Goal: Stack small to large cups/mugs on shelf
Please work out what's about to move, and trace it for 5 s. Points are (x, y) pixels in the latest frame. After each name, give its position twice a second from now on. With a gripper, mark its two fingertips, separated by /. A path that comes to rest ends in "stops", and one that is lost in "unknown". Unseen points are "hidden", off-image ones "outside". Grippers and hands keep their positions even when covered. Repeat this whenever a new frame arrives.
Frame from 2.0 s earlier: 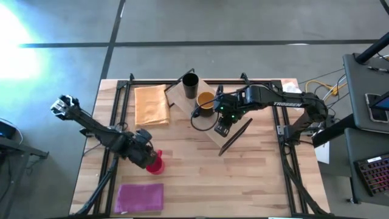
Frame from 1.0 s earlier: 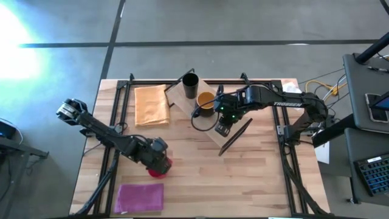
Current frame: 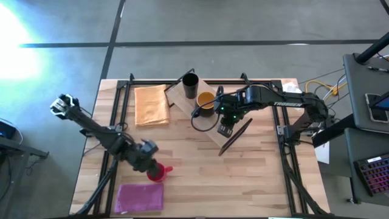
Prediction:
red mug: (157, 172) (157, 172) (157, 172) (160, 169) (162, 168) (162, 168) (162, 168) (162, 167) (163, 165) (165, 163) (167, 163)
robot's left gripper: (158, 165)/(159, 167) (134, 181)/(136, 182) (144, 182)/(147, 183) (149, 175)/(151, 176) (153, 161)/(155, 161) (146, 161)/(148, 163) (149, 180)/(150, 182) (154, 177)/(156, 178) (153, 169)/(155, 171) (156, 161)/(157, 162) (154, 166)/(156, 167)
robot's right gripper: (223, 124)/(224, 122) (223, 121)/(224, 119) (223, 120)/(224, 118) (229, 129)/(229, 127) (219, 144)/(220, 142) (205, 164)/(207, 162) (184, 175)/(184, 175) (174, 167)/(174, 167) (173, 168)/(173, 168) (174, 169)/(174, 169) (177, 166)/(177, 166)

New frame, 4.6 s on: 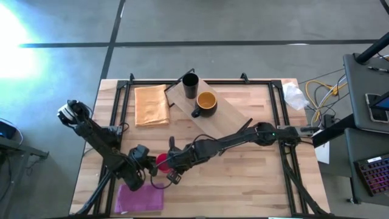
red mug: (165, 163) (168, 163) (170, 162) (172, 162) (173, 162) (174, 162) stops
robot's left gripper: (156, 160)/(158, 161) (155, 166)/(156, 167) (158, 161)/(159, 162) (164, 157)/(166, 158) (167, 152)/(169, 154) (169, 151)/(170, 153) (170, 151)/(171, 152) (165, 152)/(167, 154) (160, 175)/(161, 177) (168, 175)/(168, 175) (171, 168)/(171, 168)
robot's right gripper: (174, 169)/(174, 169) (177, 165)/(177, 165) (178, 166)/(178, 166) (178, 169)/(178, 169) (177, 170)/(177, 170) (178, 171)/(178, 171) (179, 173)/(179, 172) (177, 171)/(180, 167) (178, 159)/(178, 159) (177, 147)/(177, 147) (180, 152)/(180, 152)

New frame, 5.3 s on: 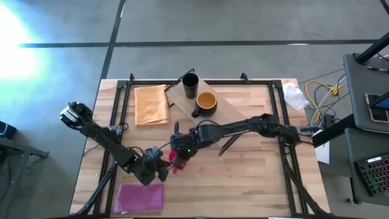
red mug: (177, 160) (179, 159) (179, 159) (181, 160) (184, 160) (185, 161) (185, 161) (185, 161) (186, 161) (187, 162) (190, 160)
robot's left gripper: (171, 165)/(171, 165) (170, 158)/(170, 158) (173, 152)/(173, 152) (176, 152)/(176, 152) (179, 152)/(179, 152) (176, 147)/(176, 147) (173, 149)/(176, 154) (179, 148)/(182, 153) (179, 151)/(183, 157) (181, 153)/(184, 157) (187, 153)/(187, 153)
robot's right gripper: (181, 156)/(181, 156) (181, 160)/(181, 160) (179, 155)/(179, 155) (177, 144)/(177, 144) (178, 134)/(178, 134) (183, 124)/(183, 124) (213, 113)/(214, 111) (230, 102)/(235, 100) (231, 111)/(236, 109) (232, 112)/(237, 110) (240, 112)/(243, 111)

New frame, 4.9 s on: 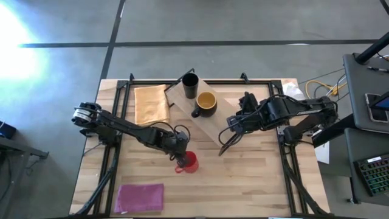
red mug: (188, 162) (198, 148) (210, 135) (221, 125) stops
robot's left gripper: (186, 154)/(186, 154) (194, 147)/(194, 147) (202, 116)/(202, 116) (216, 114)/(216, 114) (219, 116)/(219, 116) (220, 114)/(220, 114) (220, 114)/(220, 115) (221, 114)/(221, 115) (221, 114)/(222, 116) (220, 113)/(222, 116) (220, 109)/(222, 112)
robot's right gripper: (237, 112)/(241, 111) (252, 115)/(254, 114) (252, 118)/(254, 118) (251, 120)/(253, 119) (243, 127)/(245, 126) (238, 129)/(240, 128) stops

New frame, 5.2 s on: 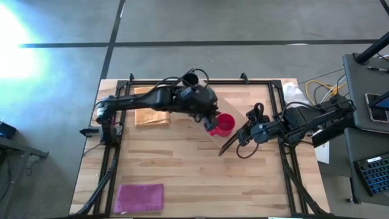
robot's left gripper: (218, 108)/(220, 111) (207, 128)/(209, 132) (214, 127)/(216, 131) (216, 127)/(218, 130) (217, 126)/(219, 129) (211, 119)/(213, 123) (199, 113)/(201, 117) (196, 116)/(198, 120) (196, 118)/(198, 121) (190, 114)/(192, 119) (198, 148)/(196, 154)
robot's right gripper: (238, 130)/(239, 130) (238, 129)/(240, 128) (238, 129)/(240, 128) (238, 128)/(240, 127) (238, 128)/(240, 127) (238, 130)/(240, 129) (236, 133)/(237, 132) (233, 130)/(235, 129) (233, 129)/(235, 128) (235, 133)/(237, 132) (220, 138)/(219, 136)

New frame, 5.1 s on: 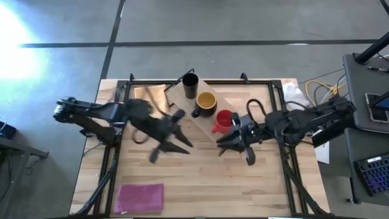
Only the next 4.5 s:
robot's left gripper: (193, 146)/(190, 151) (148, 117)/(146, 122) (143, 120)/(141, 124) (145, 126)/(144, 130) (150, 131)/(150, 134) (152, 132)/(152, 135) stops
robot's right gripper: (217, 143)/(216, 140) (247, 116)/(246, 113) (255, 123)/(254, 121) (260, 123)/(259, 121) (251, 121)/(251, 119) (248, 127)/(248, 125) (248, 138)/(247, 136) (244, 138)/(244, 136) stops

